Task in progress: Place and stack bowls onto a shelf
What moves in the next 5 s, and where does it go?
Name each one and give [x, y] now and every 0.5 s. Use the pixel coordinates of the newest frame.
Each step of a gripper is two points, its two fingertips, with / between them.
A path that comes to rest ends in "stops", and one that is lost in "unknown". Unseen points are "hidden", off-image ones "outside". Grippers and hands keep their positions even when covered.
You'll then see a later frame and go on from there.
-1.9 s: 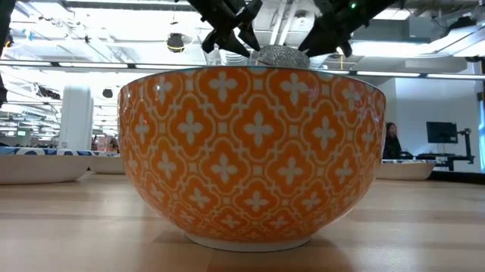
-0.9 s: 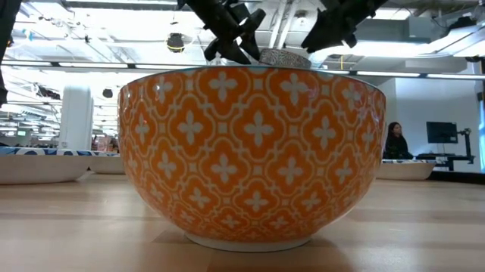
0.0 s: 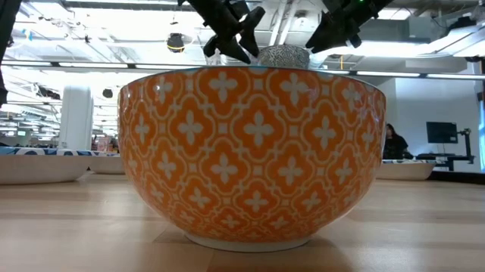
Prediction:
orange patterned bowl: [252, 153] [252, 153] [252, 153] [252, 153] [252, 153] [252, 153] [252, 153] [252, 153] [252, 153] [240, 147] [286, 6]
robot's left gripper: [252, 62]/[260, 58] [249, 67]/[257, 63] [248, 68]/[256, 65] [243, 52]/[252, 48] [263, 64]/[271, 59] [253, 41]/[261, 36] [255, 32]/[259, 19] [266, 79]/[263, 49] [248, 150]/[239, 134] [253, 164]/[252, 164] [288, 25]/[288, 25]
robot's right gripper: [305, 48]/[311, 53] [297, 54]/[301, 59] [299, 42]/[304, 47] [303, 38]/[309, 44] [305, 40]/[311, 46] [311, 33]/[317, 40] [337, 22]/[343, 34] [365, 33]/[374, 45] [375, 24]/[385, 38] [378, 23]/[389, 38] [380, 12]/[389, 27]

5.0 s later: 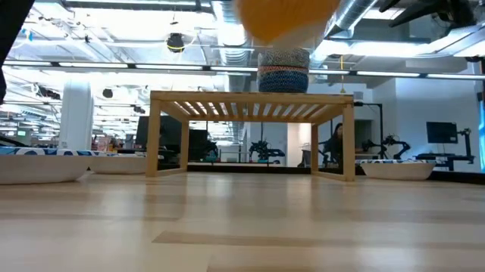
orange patterned bowl: [286, 6] [286, 14] [283, 47] [282, 54] stops
robot's left gripper: [288, 25]/[288, 25] [272, 24]/[272, 24] [271, 52]/[271, 52] [271, 56]/[272, 55] [268, 45]/[274, 39] [275, 25]/[281, 18] [291, 15]/[296, 8] [291, 42]/[297, 37] [284, 49]/[290, 46] [284, 48]/[290, 45] [280, 50]/[286, 48]
robot's right gripper: [380, 12]/[389, 27] [374, 22]/[383, 34] [372, 30]/[382, 40] [371, 35]/[381, 44] [368, 33]/[378, 43] [348, 23]/[357, 33] [308, 25]/[312, 35] [287, 42]/[288, 50] [290, 54]/[291, 60] [283, 29]/[285, 35] [279, 50]/[280, 56]

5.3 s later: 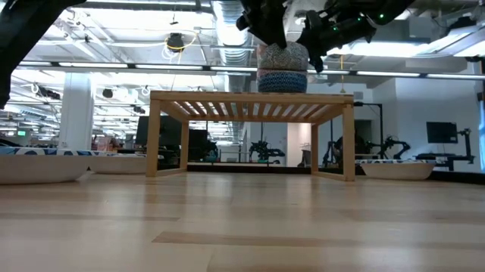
robot's left gripper: [277, 50]/[283, 49] [276, 51]/[282, 50] [275, 51]/[280, 51] [276, 50]/[282, 50] [277, 49]/[282, 49] [278, 47]/[281, 47] [280, 27]/[284, 26] [273, 15]/[277, 14] [259, 2]/[263, 0] [252, 6]/[256, 4] [250, 13]/[254, 11]
robot's right gripper: [284, 57]/[285, 62] [284, 51]/[285, 52] [288, 47]/[290, 52] [291, 54]/[292, 57] [293, 56]/[293, 58] [293, 41]/[294, 43] [297, 46]/[298, 47] [291, 59]/[292, 60] [290, 50]/[292, 55] [289, 28]/[294, 39] [310, 9]/[314, 22]

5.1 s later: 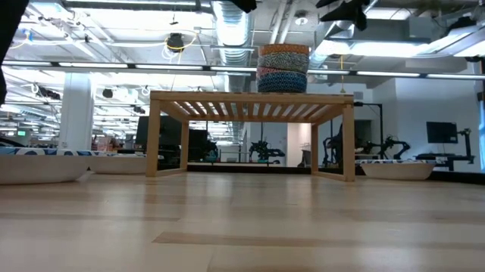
robot's left gripper: [251, 10]/[255, 7] outside [194, 4]/outside [176, 20]/[181, 6] [171, 19]/[176, 6] [151, 64]/[159, 55] [123, 86]/[130, 80] [108, 114]/[113, 115] [91, 120]/[94, 120] [103, 122]/[107, 123] [101, 139]/[105, 142]
robot's right gripper: [314, 6]/[318, 20] outside/[335, 13] outside/[324, 9] [340, 13]/[349, 28] [344, 63]/[355, 78] [349, 81]/[360, 97] [361, 91]/[373, 105] [359, 94]/[371, 107] [359, 93]/[371, 106] [353, 89]/[364, 103] [353, 90]/[364, 104]

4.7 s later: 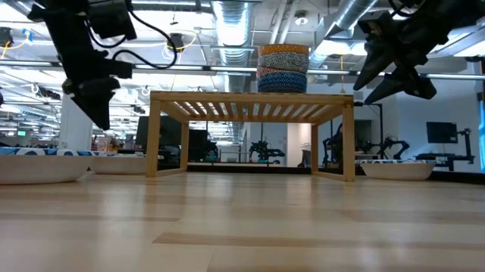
robot's left gripper: [104, 128]/[108, 130] [99, 145]/[105, 150] [108, 156]/[108, 162] [106, 158]/[106, 164] [95, 156]/[100, 162] [96, 123]/[105, 125] [97, 91]/[112, 82] [104, 80]/[119, 70] [108, 84]/[123, 73] [108, 83]/[124, 72] [115, 79]/[131, 67]
robot's right gripper: [353, 90]/[364, 103] [354, 91]/[364, 105] [353, 92]/[364, 105] [351, 91]/[361, 105] [350, 96]/[362, 108] [370, 137]/[386, 144] [382, 151]/[399, 154] [408, 145]/[429, 148] [394, 164]/[412, 172] [410, 155]/[428, 162] [403, 156]/[420, 164]

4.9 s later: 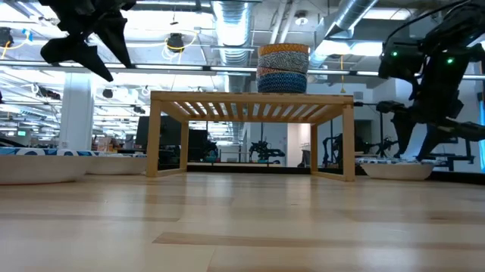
blue and white shallow bowl: [396, 168] [397, 169] [389, 167] [382, 165] [377, 163] hidden hidden [218, 0] [213, 0] [206, 6] [188, 26]
robot's left gripper: [114, 79]/[130, 67] [117, 78]/[132, 66] [117, 78]/[132, 66] [117, 78]/[133, 65] [117, 77]/[132, 65] [134, 64]/[146, 49] [140, 52]/[150, 34] outside outside outside [158, 13]/[158, 13]
robot's right gripper: [402, 155]/[419, 163] [419, 160]/[439, 167] [411, 161]/[428, 167] [408, 171]/[420, 176] [404, 142]/[405, 143] [360, 23]/[361, 25] outside outside outside outside outside

